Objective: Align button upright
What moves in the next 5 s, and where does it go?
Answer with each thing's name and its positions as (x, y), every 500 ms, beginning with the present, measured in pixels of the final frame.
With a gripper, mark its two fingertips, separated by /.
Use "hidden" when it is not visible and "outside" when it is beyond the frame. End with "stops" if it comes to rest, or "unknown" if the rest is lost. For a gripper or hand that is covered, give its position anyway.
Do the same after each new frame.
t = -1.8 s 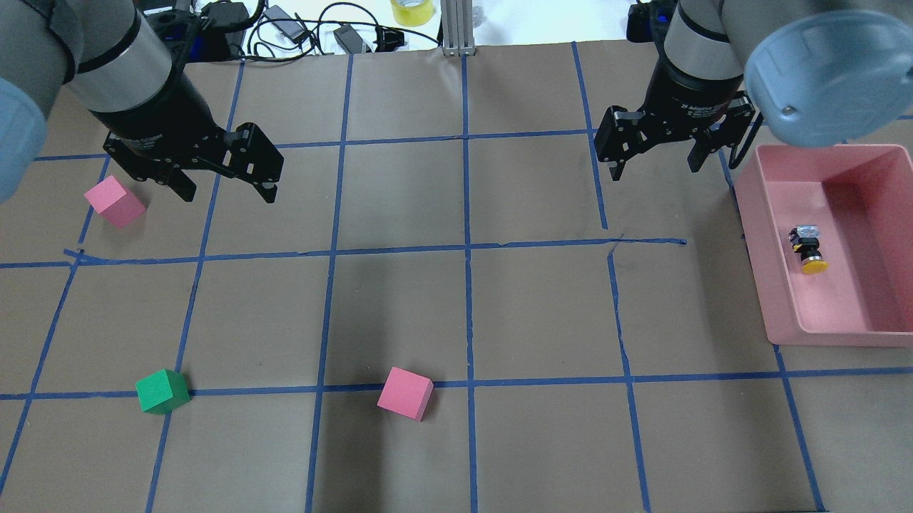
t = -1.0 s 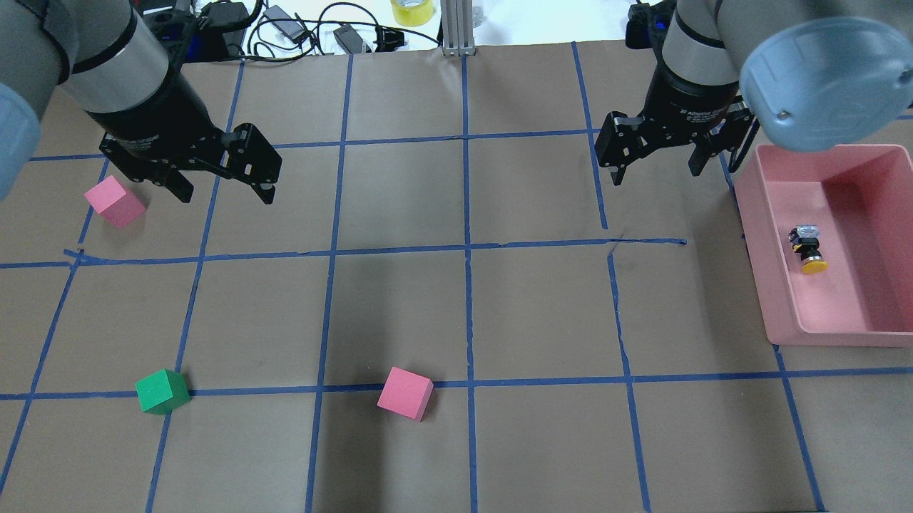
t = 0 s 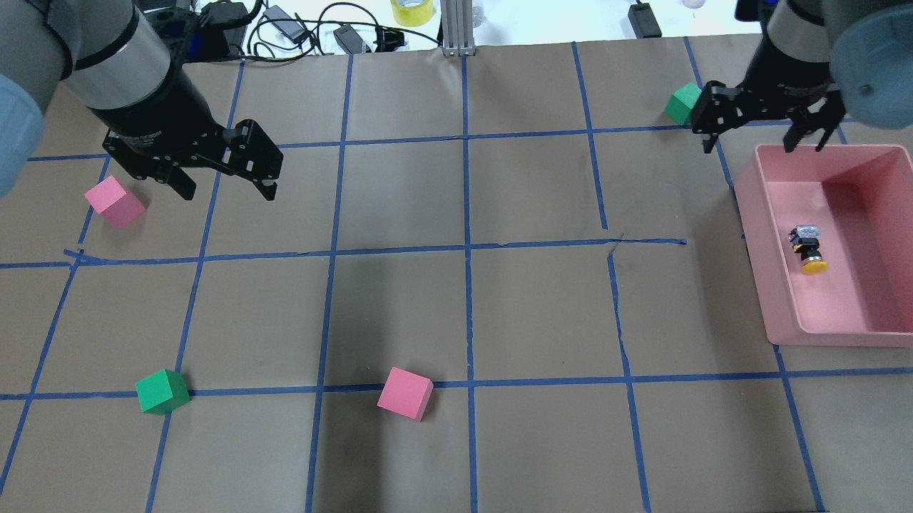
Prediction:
yellow-capped black push button: (807, 248) (807, 248) (807, 248) (807, 248) (811, 247) (815, 247) (816, 225) (813, 181) (747, 166) (630, 175) (514, 183)
robot's right gripper: (703, 147)/(778, 145) (788, 178)/(857, 181) (813, 202)/(875, 207) (800, 220)/(856, 227) (790, 232)/(845, 239) (798, 241)/(824, 245) (815, 226)/(840, 229) (823, 172)/(850, 174) (713, 140)/(740, 140) (560, 158)/(583, 161) (486, 175)/(507, 180)

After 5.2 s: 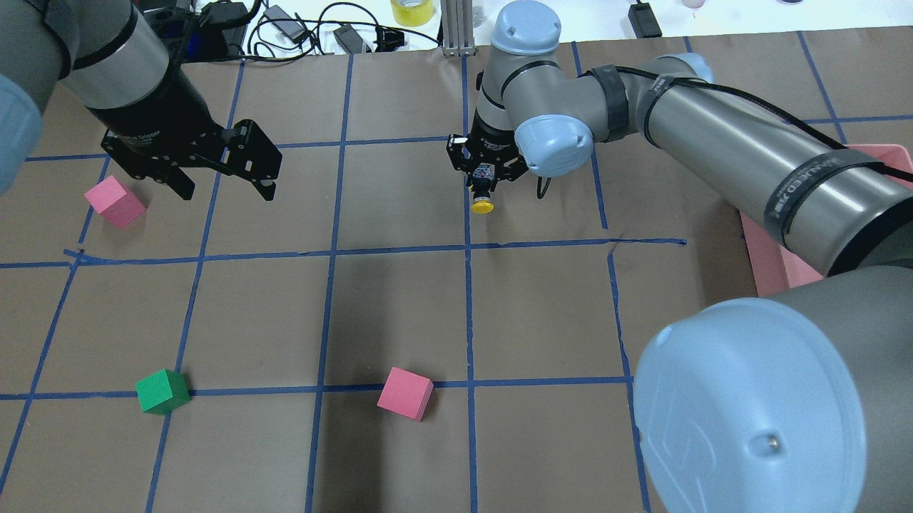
yellow-capped black push button: (482, 188) (466, 194) (455, 198) (453, 199) (452, 200) (452, 200) hidden hidden hidden hidden hidden
robot's left gripper: (194, 196)/(269, 195) (207, 201)/(279, 200) (251, 214)/(320, 217) (278, 242)/(342, 244) (333, 259)/(388, 262) (392, 248)/(440, 245) (430, 217)/(473, 212) (438, 209)/(478, 204) (442, 211)/(469, 208) (445, 197)/(466, 195) (454, 182)/(477, 180)
robot's right gripper: (472, 182)/(493, 186) (452, 186)/(472, 189) (444, 191)/(466, 194) (439, 176)/(490, 179) (534, 154)/(590, 153) (620, 125)/(689, 119) (629, 143)/(701, 135) (631, 151)/(701, 143) (630, 156)/(700, 148) stops

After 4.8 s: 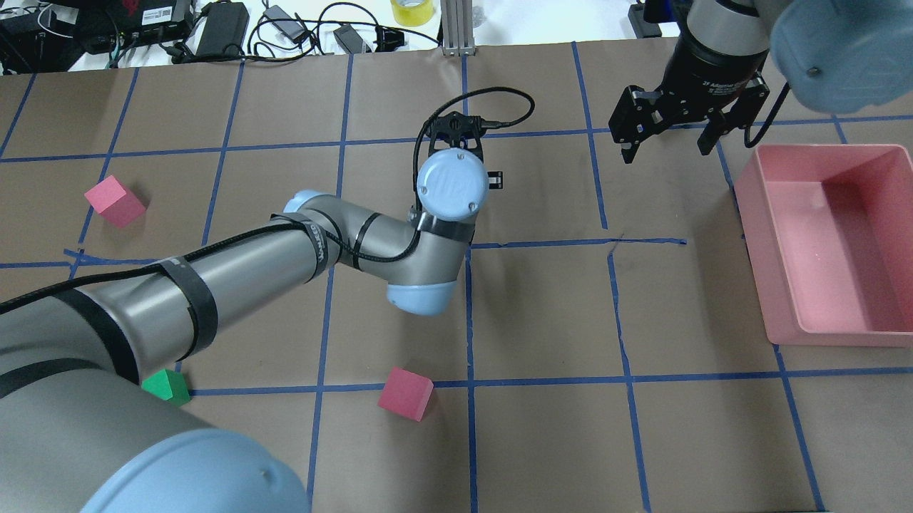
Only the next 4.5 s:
robot's left gripper: (450, 177)/(473, 176) (461, 212)/(484, 204) (479, 224)/(496, 207) (477, 219)/(490, 200) (474, 232)/(484, 212) (467, 231)/(479, 207) (439, 225)/(463, 186) (396, 189)/(444, 154) (313, 189)/(380, 184) (256, 178)/(330, 182)

